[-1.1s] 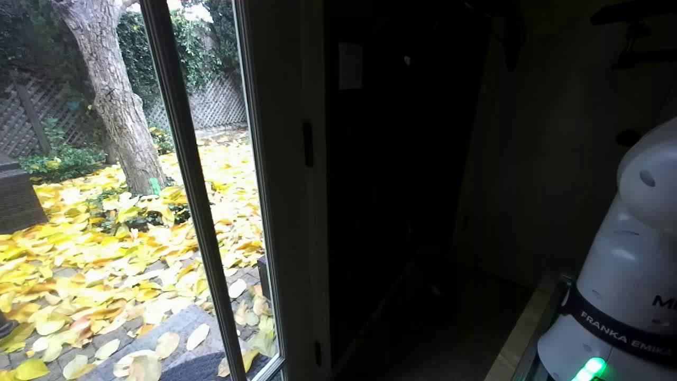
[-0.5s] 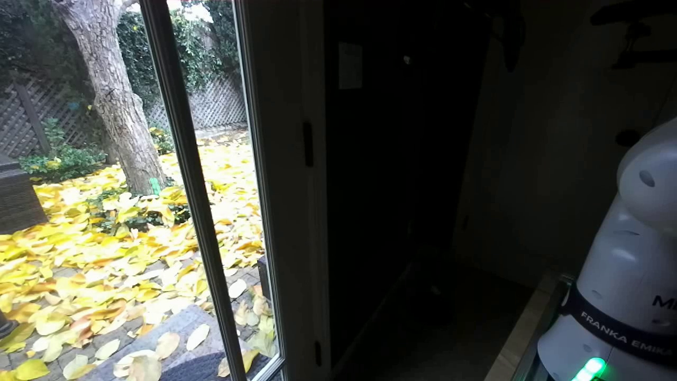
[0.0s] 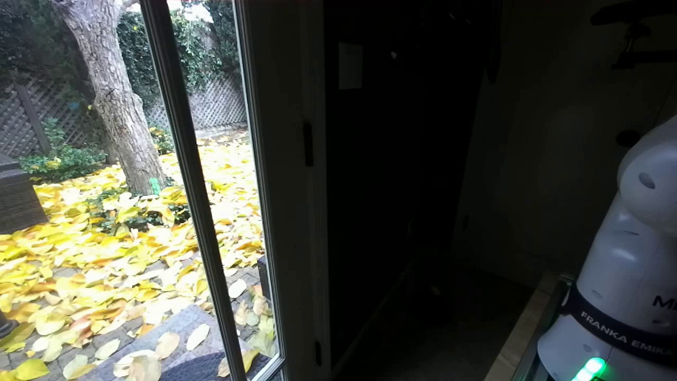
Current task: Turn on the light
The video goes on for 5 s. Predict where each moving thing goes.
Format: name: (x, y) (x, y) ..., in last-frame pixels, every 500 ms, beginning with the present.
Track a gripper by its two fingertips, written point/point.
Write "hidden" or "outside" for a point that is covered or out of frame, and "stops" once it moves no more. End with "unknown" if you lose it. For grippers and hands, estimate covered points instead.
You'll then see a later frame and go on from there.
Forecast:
black robot gripper: (391, 58)/(397, 57) (375, 63)/(379, 62) (364, 62)/(368, 61) (356, 64)/(360, 63) (355, 64)/(359, 63) (356, 64)/(360, 63) (359, 63)/(363, 62) (362, 61)/(366, 60) (361, 67)/(365, 66) (359, 72)/(364, 71) (358, 76)/(362, 75)

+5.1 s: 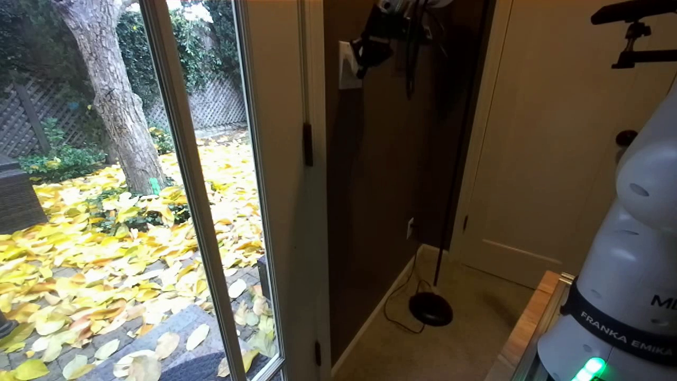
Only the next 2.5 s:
black robot gripper: (358, 76)/(362, 75) (374, 71)/(378, 70) (390, 65)/(394, 64) (414, 47)/(418, 46) (428, 37)/(432, 35) (432, 35)/(436, 34)

